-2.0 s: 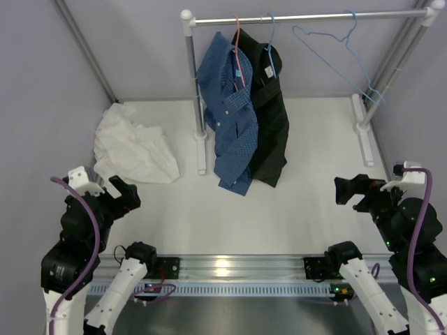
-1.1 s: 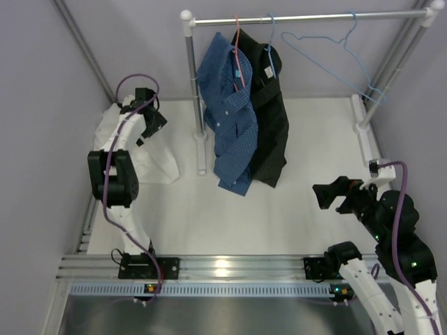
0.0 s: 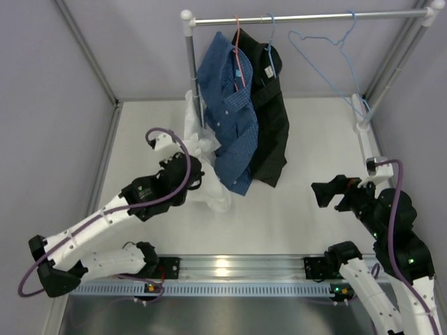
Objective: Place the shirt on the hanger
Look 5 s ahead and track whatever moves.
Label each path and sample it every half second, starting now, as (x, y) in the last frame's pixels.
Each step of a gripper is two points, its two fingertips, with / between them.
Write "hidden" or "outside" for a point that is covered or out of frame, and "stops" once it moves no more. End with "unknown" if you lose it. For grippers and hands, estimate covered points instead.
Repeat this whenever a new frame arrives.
white shirt: (202, 164) (210, 199) (228, 209) (228, 207) (228, 200) (232, 209) (232, 208) (233, 195) (238, 231) (241, 240) (244, 236)
robot's left gripper: (196, 161)/(197, 161) (250, 218)/(278, 220) (212, 187)/(238, 183) (205, 199)/(231, 197) (184, 191)/(209, 186) (177, 193)/(201, 186) (183, 200)/(208, 196) (181, 198)/(205, 193) (167, 189)/(189, 181) (187, 200)/(212, 198) (218, 220)/(237, 232)
robot's right gripper: (313, 183)/(338, 182) (295, 197)/(316, 192) (284, 204)/(303, 203) (274, 216)/(279, 215) (263, 166)/(263, 166) (258, 217)/(269, 206) (269, 216)/(292, 213) (258, 185)/(259, 185) (256, 187)/(256, 186) (258, 204)/(262, 201) (266, 189)/(289, 180)

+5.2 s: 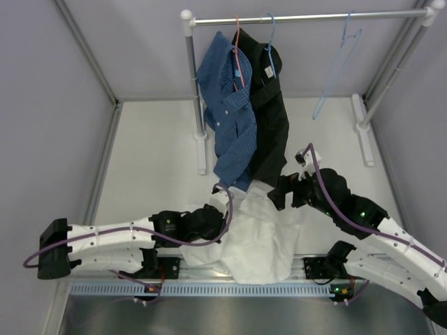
white shirt: (246, 234) (229, 223) (209, 205) (208, 193) (224, 194) (231, 201) (210, 215) (206, 211) (224, 220) (238, 230) (238, 231)
robot's left gripper: (227, 228)/(227, 228) (210, 189)/(211, 189) (200, 151)/(200, 151) (184, 130)/(184, 130) (165, 129)/(165, 129) (176, 181)/(176, 181) (150, 191)/(150, 191) (197, 208)/(197, 208) (256, 246)/(263, 254) (212, 207)/(236, 212) (160, 207)/(185, 200)
robot's right gripper: (269, 193)/(291, 184) (264, 203)/(285, 192) (243, 222)/(258, 207) (243, 199)/(244, 199) (306, 132)/(307, 132) (263, 153)/(264, 152) (192, 171)/(192, 171) (170, 145)/(170, 144) (291, 187)/(292, 187) (306, 186)/(334, 190) (241, 195)/(263, 185)

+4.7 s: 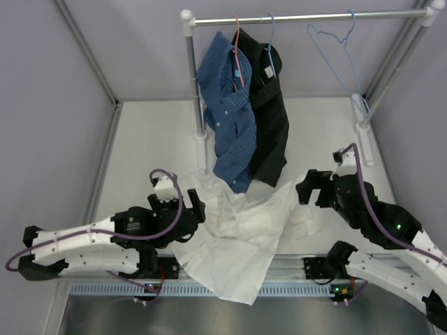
light blue wire hanger: (342, 61) (332, 63) (341, 59) (337, 60) (343, 57) (341, 56) (335, 59) (339, 57) stops
robot's left gripper: (177, 207)/(203, 204) (158, 206)/(183, 199) (155, 207)/(179, 199) (176, 203)/(203, 203) (196, 183)/(213, 186) (210, 181)/(221, 183) (213, 182)/(225, 185) (221, 189)/(222, 189) (224, 179)/(224, 179) (247, 196)/(247, 196) (218, 191)/(218, 191)
robot's right gripper: (297, 185)/(324, 184) (221, 195)/(242, 185) (220, 197)/(223, 195) (248, 175)/(249, 175) (271, 179)/(272, 179) (275, 179)/(275, 179) (277, 177)/(277, 177) (276, 179)/(276, 178) (281, 182)/(284, 181) (300, 161)/(325, 156) (331, 125)/(369, 125)

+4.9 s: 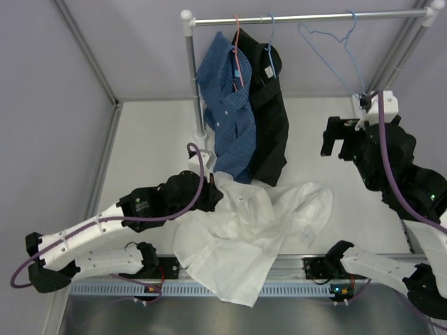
light blue wire hanger: (339, 59) (333, 62) (335, 62) (338, 62) (341, 60) (344, 56) (351, 54) (344, 86) (319, 162) (294, 194) (288, 199)
robot's left gripper: (222, 195)/(222, 195) (219, 195)/(219, 195) (218, 207)/(218, 207) (218, 209)/(218, 209) (217, 210)/(217, 210) (213, 206)/(213, 206) (211, 203)/(211, 203) (211, 198)/(211, 198) (205, 185)/(205, 185) (213, 187)/(213, 187) (218, 187)/(218, 187)
robot's right gripper: (325, 132)/(362, 131) (346, 90)/(379, 86) (343, 94)/(354, 93) (344, 93)/(345, 93) (344, 84)/(345, 84) (347, 74)/(348, 74) (354, 70)/(354, 70) (348, 105)/(349, 105) (333, 194)/(334, 194) (310, 218)/(311, 218) (304, 220)/(304, 220)

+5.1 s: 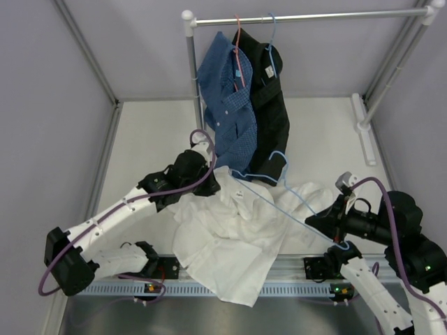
white shirt: (242, 229) (242, 229) (241, 229) (237, 227) (234, 227) (232, 226) (227, 221) (226, 218) (229, 226) stops
light blue wire hanger: (288, 200) (286, 200) (275, 196) (256, 189) (249, 190) (243, 190) (240, 183) (247, 183) (245, 193) (242, 202) (244, 206)
robot's left gripper: (219, 187)/(219, 187) (222, 187)/(222, 187) (231, 189)/(231, 189) (256, 200)/(256, 200) (237, 187)/(237, 187) (236, 195)/(236, 195) (226, 172)/(244, 192) (202, 137)/(225, 165) (248, 160)/(248, 194) (250, 182)/(246, 208) (248, 187)/(245, 206)
robot's right gripper: (305, 219)/(305, 219) (304, 219)/(304, 219) (294, 218)/(294, 218) (272, 199)/(272, 199) (264, 201)/(264, 200) (253, 207)/(253, 206) (252, 202)/(252, 202) (262, 199)/(262, 198) (269, 210)/(269, 210) (264, 218)/(264, 218) (268, 220)/(268, 220)

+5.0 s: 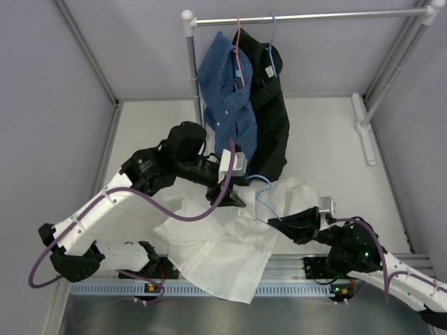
light blue wire hanger: (244, 206) (242, 207) (244, 206) (224, 198) (213, 187) (216, 188) (219, 187) (216, 185) (223, 196) (218, 195) (215, 187)
robot's left gripper: (248, 187)/(245, 206) (247, 196)/(246, 205) (245, 201)/(245, 201) (220, 191)/(220, 192) (207, 183)/(207, 183) (210, 182)/(210, 183) (212, 183)/(212, 184) (208, 183)/(208, 183) (213, 193)/(214, 194) stops
robot's right gripper: (268, 220)/(268, 220) (268, 222)/(268, 222) (268, 233)/(272, 205) (289, 197)/(307, 194) (257, 218)/(267, 213) (248, 213)/(255, 206) (254, 202)/(255, 201) (260, 195)/(261, 195) (271, 188)/(271, 188) (276, 182)/(277, 182) (264, 185)/(265, 185)

